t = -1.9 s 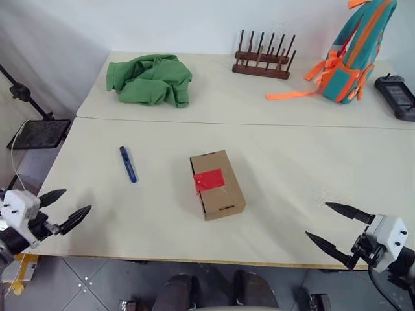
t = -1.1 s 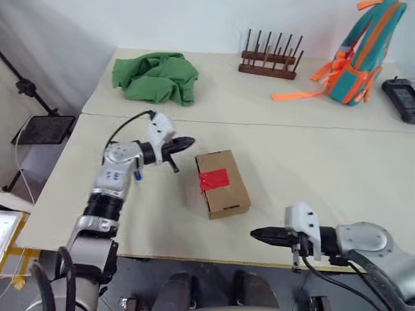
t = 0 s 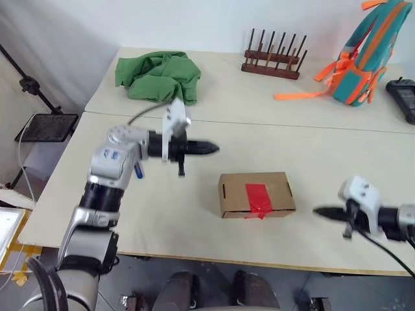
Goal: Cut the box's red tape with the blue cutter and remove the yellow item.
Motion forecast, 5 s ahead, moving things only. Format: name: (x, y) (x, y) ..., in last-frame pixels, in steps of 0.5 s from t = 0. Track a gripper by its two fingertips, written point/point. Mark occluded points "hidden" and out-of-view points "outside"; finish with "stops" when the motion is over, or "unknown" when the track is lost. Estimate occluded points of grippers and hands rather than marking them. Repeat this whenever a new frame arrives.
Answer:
cardboard box with red tape: (256, 195) (252, 192) (272, 183) (269, 180) (262, 179) (266, 180) (265, 180) (269, 181) (268, 181) (266, 181) (264, 181)
blue cutter: (136, 161) (130, 160) (130, 161) (130, 160) (124, 162) (129, 161) (129, 161) (133, 160) (149, 171) (174, 190) (199, 209)
left gripper: (219, 147)/(219, 149) (225, 171)/(224, 174) (250, 194)/(250, 197) (208, 162)/(213, 170) (90, 160)/(117, 172) (82, 178)/(113, 179) (107, 175)/(138, 171) (122, 165)/(144, 161) (141, 173)/(155, 170) (167, 190)/(175, 191) (193, 207)/(194, 212)
right gripper: (314, 209)/(313, 211) (269, 213)/(269, 216) (289, 168)/(289, 170) (296, 166)/(294, 175) (303, 156)/(292, 191) (275, 168)/(268, 210) (270, 171)/(263, 214) (270, 166)/(259, 208) (270, 172)/(260, 215) (270, 185)/(263, 231) (269, 198)/(265, 246)

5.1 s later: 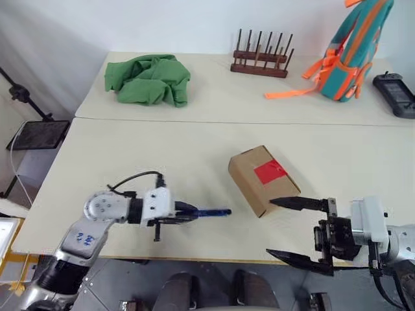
cardboard box with red tape: (264, 181) (262, 181) (262, 181) (261, 180) (262, 180) (263, 180) (264, 180) (266, 181) (270, 182) (274, 183) (271, 181)
blue cutter: (204, 213) (227, 227) (243, 232) (248, 233) (239, 225) (230, 208) (245, 197) (270, 190) (316, 183) (362, 176) (363, 165)
left gripper: (198, 210)/(198, 216) (220, 222)/(218, 229) (232, 226)/(231, 232) (237, 227)/(235, 233) (229, 219)/(228, 225) (221, 201)/(220, 208) (233, 189)/(232, 195) (236, 180)/(235, 186) (230, 169)/(230, 173) (225, 158)/(225, 161) (246, 158)/(246, 161)
right gripper: (269, 201)/(266, 249) (265, 216)/(262, 246) (261, 227)/(260, 238) (252, 229)/(254, 234) (257, 227)/(257, 237) (277, 220)/(270, 235) (269, 200)/(252, 210) (276, 189)/(270, 195) (330, 185)/(327, 192) (385, 182)/(383, 188) (382, 171)/(380, 176)

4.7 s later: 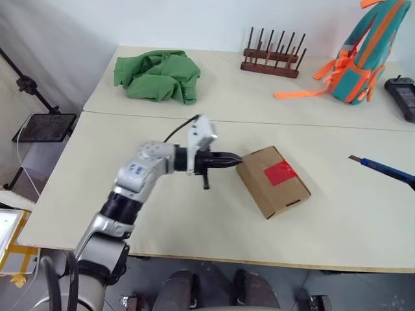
cardboard box with red tape: (273, 182) (269, 180) (266, 177) (265, 177) (265, 177) (265, 177) (264, 178) (264, 180) (267, 183) stops
blue cutter: (388, 171) (347, 160) (305, 149) (294, 152) (295, 152) (295, 155) (296, 160) (301, 163) (308, 171) (316, 188) (336, 186)
left gripper: (243, 158)/(243, 161) (249, 158)/(249, 160) (256, 157)/(256, 160) (258, 159)/(258, 162) (258, 160)/(258, 163) (258, 160)/(258, 163) (258, 161)/(258, 164) (260, 163)/(260, 166) (265, 166)/(264, 168) (268, 168)/(267, 171) (269, 167)/(268, 169)
right gripper: (410, 179)/(409, 185) (363, 165)/(361, 170) (315, 150)/(314, 156) (301, 151)/(300, 157) (302, 152)/(300, 157) (303, 154)/(301, 160) (304, 159)/(302, 164) (309, 162)/(308, 167) (318, 170)/(316, 175) (327, 186)/(325, 192) (352, 184)/(349, 190)

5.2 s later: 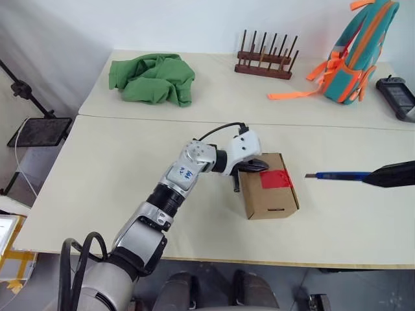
cardboard box with red tape: (268, 186) (276, 186) (266, 184) (260, 183) (246, 185) (234, 186) (234, 187) (235, 187) (236, 187) stops
blue cutter: (346, 176) (386, 161) (394, 177) (400, 185) stops
left gripper: (269, 165)/(268, 168) (220, 137)/(220, 139) (206, 167)/(206, 169) (215, 180)/(215, 182) (217, 184)/(217, 186) (209, 183)/(209, 185) (236, 161)/(236, 163) (237, 163)/(237, 165) (237, 164)/(237, 167) stops
right gripper: (365, 175)/(362, 181) (395, 168)/(390, 172) (363, 169)/(355, 176) (308, 173)/(304, 177) (268, 182)/(268, 185) (264, 182)/(260, 185) (275, 154)/(255, 163) (269, 159)/(250, 167) (275, 162)/(256, 169) (273, 170)/(255, 181) (268, 174)/(255, 183)

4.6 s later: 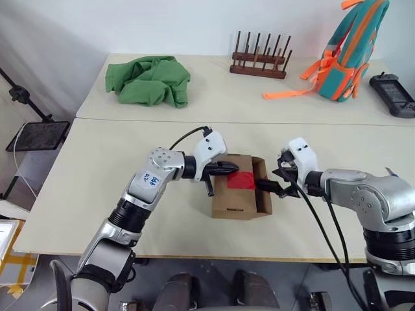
cardboard box with red tape: (239, 187) (239, 187) (238, 187) (236, 187) (234, 188) (247, 185) (272, 179) (289, 174) (287, 174) (294, 178) (300, 185)
blue cutter: (403, 187) (400, 186) (396, 185) (397, 186) (394, 185) (395, 185) (402, 186) (407, 187) (404, 186) (409, 189) (410, 190)
left gripper: (239, 167)/(239, 169) (237, 167)/(237, 170) (236, 168)/(236, 170) (234, 168)/(234, 170) (232, 169)/(232, 171) (237, 172)/(237, 174) (249, 176)/(249, 178) (255, 180)/(255, 183) (266, 163)/(266, 166) (276, 168)/(276, 170) (243, 187)/(243, 189)
right gripper: (272, 172)/(255, 183) (268, 175)/(255, 182) (263, 178)/(254, 182) (252, 181)/(248, 185) (247, 183)/(245, 188) (258, 177)/(256, 181) (279, 166)/(276, 170) (293, 158)/(290, 161) (289, 159)/(286, 162) (303, 161)/(300, 164) (327, 170)/(324, 172)

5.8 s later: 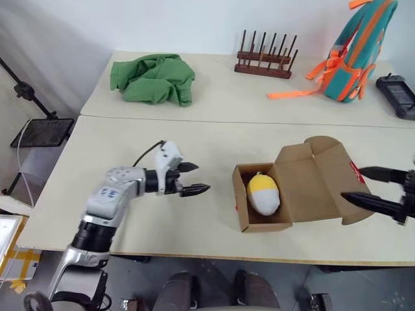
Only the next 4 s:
cardboard box with red tape: (297, 188) (297, 188) (304, 190) (310, 191) (319, 196) (317, 196) (313, 196) (322, 196) (332, 196)
blue cutter: (409, 190) (402, 186) (402, 186) (403, 186) (413, 191) (412, 191) (406, 189) stops
yellow and white plush toy: (263, 194) hidden hidden hidden hidden (291, 198) (285, 194) hidden hidden
left gripper: (198, 167)/(211, 187) (212, 161)/(220, 185) (252, 154)/(253, 182) (292, 146)/(287, 179) (313, 160)/(310, 179) (302, 174)/(299, 184) (281, 182)/(278, 193) (268, 182)/(267, 199) (255, 182)/(256, 205)
right gripper: (357, 170)/(340, 194) (386, 176)/(368, 203) (391, 196)/(370, 230) (395, 216)/(372, 256) (390, 214)/(365, 253) (388, 217)/(363, 254) (386, 215)/(362, 251) (376, 207)/(354, 244) (366, 198)/(347, 236)

